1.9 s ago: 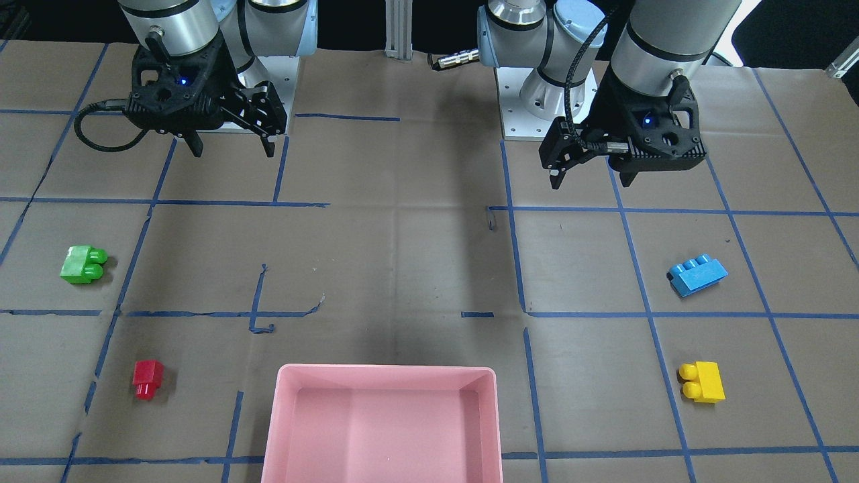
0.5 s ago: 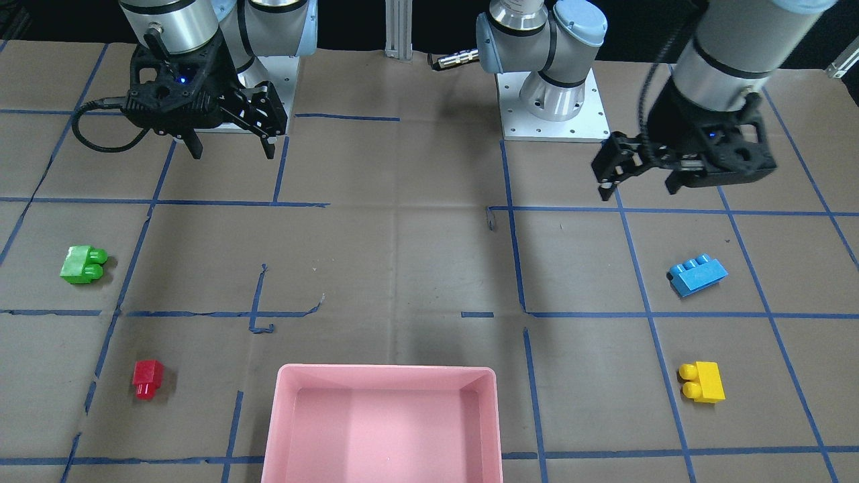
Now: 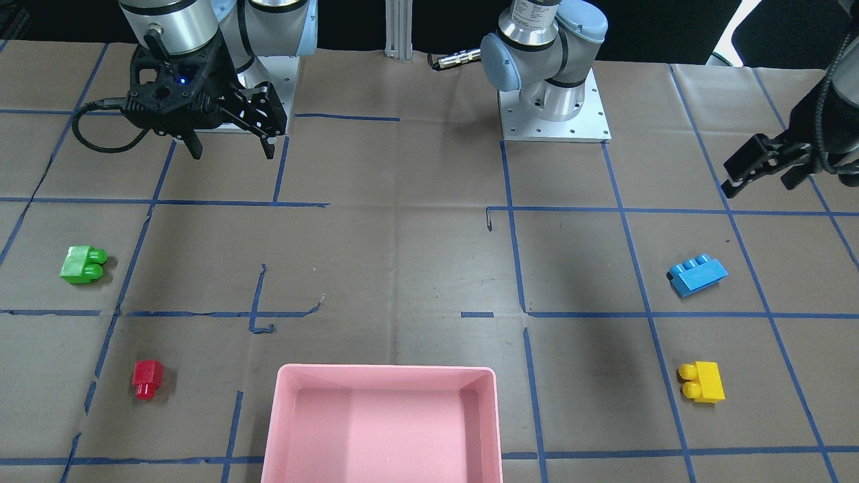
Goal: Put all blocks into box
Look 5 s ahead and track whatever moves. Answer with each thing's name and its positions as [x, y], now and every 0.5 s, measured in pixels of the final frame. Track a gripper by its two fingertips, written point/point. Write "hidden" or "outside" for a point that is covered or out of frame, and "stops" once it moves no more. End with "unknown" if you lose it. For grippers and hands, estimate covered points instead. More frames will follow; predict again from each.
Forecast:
green block: [85, 264] [85, 264] [85, 264] [85, 264] [85, 264] [85, 264] [85, 264] [84, 265] [82, 265] [56, 261] [29, 257]
robot's left gripper: [781, 186]/[725, 194] [818, 176]/[766, 179] [816, 189]/[761, 170] [813, 204]/[771, 161] [778, 223]/[750, 176] [742, 253]/[716, 210] [726, 274]/[701, 234] [715, 284]/[691, 245] [707, 290]/[683, 251] [702, 291]/[678, 255] [698, 289]/[679, 259]
robot's right gripper: [270, 157]/[204, 157] [234, 165]/[166, 168] [148, 171]/[76, 180] [108, 177]/[40, 186] [88, 204]/[26, 212] [86, 237]/[30, 244] [96, 262]/[41, 267] [107, 260]/[55, 264] [108, 265]/[58, 269] [106, 265]/[61, 268] [79, 256]/[44, 259]

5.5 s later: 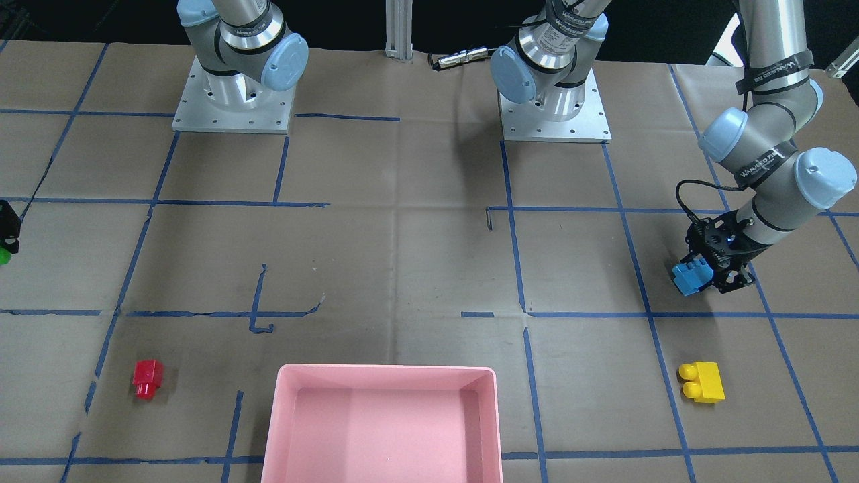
green block: [1, 252] [116, 301] [231, 351] [346, 400] [351, 409] [345, 413] stops
blue block: [697, 274] [728, 267] [760, 261] [791, 254] [730, 285] [652, 322] [546, 372] [449, 420] [442, 431] [450, 445] [455, 455]
red block: [148, 378] [148, 378] [148, 378] [148, 378] [148, 378] [148, 378] [148, 378] [148, 378] [148, 378] [148, 378] [164, 386]
robot's left gripper: [700, 287]/[684, 263] [749, 288]/[728, 263] [808, 267]/[777, 241] [809, 262]/[768, 245] [749, 280]/[707, 274] [669, 328]/[626, 328] [552, 392]/[506, 396] [473, 422]/[431, 428] [461, 435]/[421, 440] [477, 436]/[417, 444] [537, 394]/[466, 405]
robot's right gripper: [19, 251]/outside [85, 299]/[34, 304] [267, 380]/[223, 377] [373, 400]/[334, 392] [406, 395]/[349, 380] [330, 397]/[267, 389] [195, 389]/[131, 391] [147, 384]/[89, 387] [162, 377]/[110, 382] [173, 366]/[135, 369] [161, 366]/[140, 368]

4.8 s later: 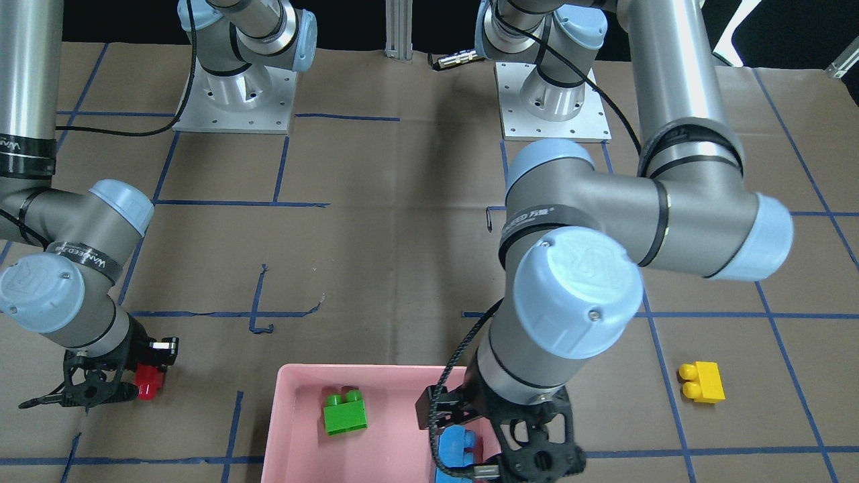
red block: [148, 378] [201, 402] [253, 425] [306, 446] [356, 461] [407, 475] [416, 478] stops
yellow block: [702, 381] [702, 381] [702, 381] [702, 381] [702, 381] [702, 381] [702, 381] [702, 381] [703, 381] [722, 378] [740, 365]
robot's left gripper: [508, 417]/[440, 427] [615, 345]/[542, 355] [759, 324]/[690, 326] [830, 317]/[766, 310] [809, 348]/[751, 341] [768, 377]/[716, 369] [736, 388]/[688, 380] [724, 383]/[679, 375] [715, 383]/[679, 376] [722, 382]/[691, 376] [770, 362]/[734, 356]
robot's right gripper: [165, 366]/[145, 368] [138, 362]/[114, 364] [174, 367]/[147, 370] [340, 432]/[316, 429] [406, 470]/[375, 461] [410, 467]/[349, 451] [333, 412]/[263, 407] [283, 287]/[211, 286] [278, 213]/[212, 210] [284, 193]/[219, 190] [276, 161]/[208, 157]

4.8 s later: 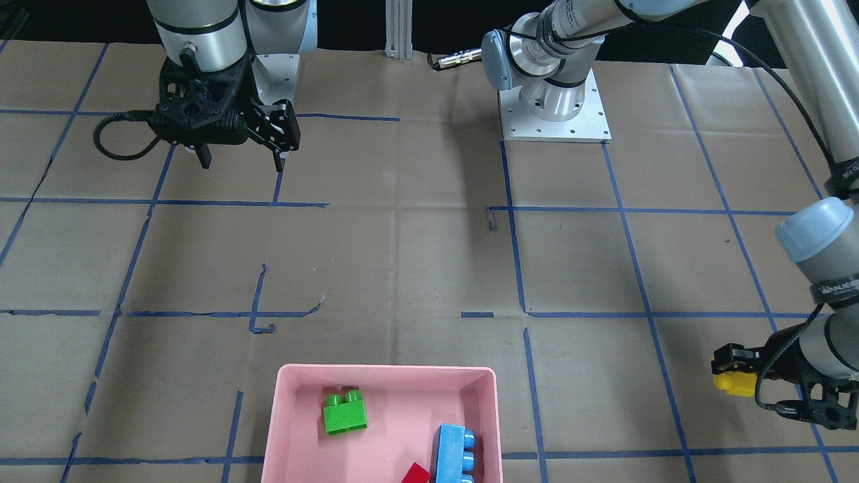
yellow block: [735, 376] [750, 343] [715, 326] [567, 357] [489, 413] [455, 443] [466, 445] stops
robot's left gripper: [750, 372]/[717, 367] [805, 331]/[765, 325] [736, 320]/[691, 318] [566, 342]/[521, 347] [478, 410]/[437, 416] [468, 437]/[430, 444] [482, 433]/[423, 442] [536, 372]/[468, 376] [613, 257]/[545, 253] [622, 197]/[555, 193] [623, 186]/[556, 182]
robot's right gripper: [279, 169]/[212, 165] [269, 151]/[199, 147] [266, 151]/[197, 146] [267, 153]/[199, 147] [267, 153]/[200, 148] [268, 156]/[201, 151] [268, 156]/[201, 152] [268, 156]/[201, 152] [271, 157]/[204, 152] [275, 155]/[209, 150] [284, 153]/[219, 150]

